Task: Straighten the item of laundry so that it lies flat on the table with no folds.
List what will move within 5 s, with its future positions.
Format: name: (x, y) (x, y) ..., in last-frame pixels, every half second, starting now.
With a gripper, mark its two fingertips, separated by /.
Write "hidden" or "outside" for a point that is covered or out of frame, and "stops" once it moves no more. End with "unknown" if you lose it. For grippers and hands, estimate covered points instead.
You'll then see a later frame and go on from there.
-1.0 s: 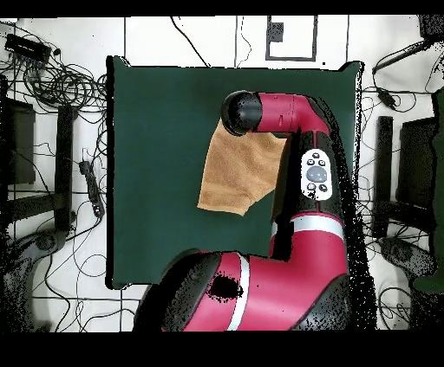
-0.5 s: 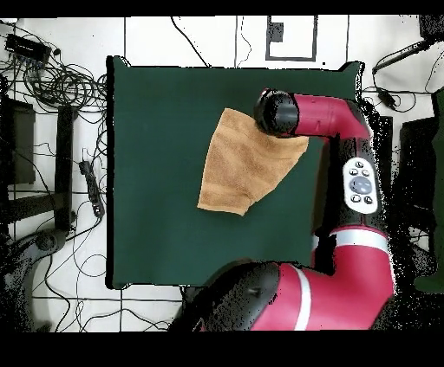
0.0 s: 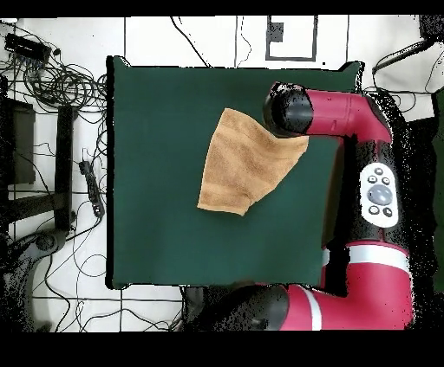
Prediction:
orange towel: (244, 161) (244, 161) (244, 161) (244, 161) (244, 160) (243, 155) (242, 154) (241, 151) (237, 146) (235, 143) (233, 141)
gripper: (288, 89)/(302, 96) (253, 80)/(267, 85) (233, 87)/(247, 92) (222, 96)/(235, 101) (210, 103)/(223, 108) (211, 94)/(223, 99) (211, 93)/(223, 99) (208, 87)/(220, 94) (205, 81)/(216, 87) (203, 76)/(214, 83) (201, 74)/(212, 81)

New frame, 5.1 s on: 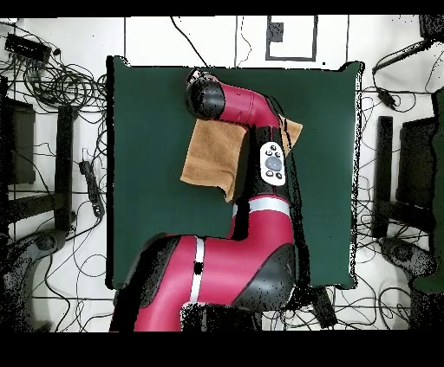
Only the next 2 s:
orange towel: (233, 141) (230, 137) (225, 131) stops
gripper: (201, 73)/(212, 81) (192, 70)/(203, 78) (170, 65)/(182, 74) (156, 63)/(167, 72) (155, 63)/(166, 72)

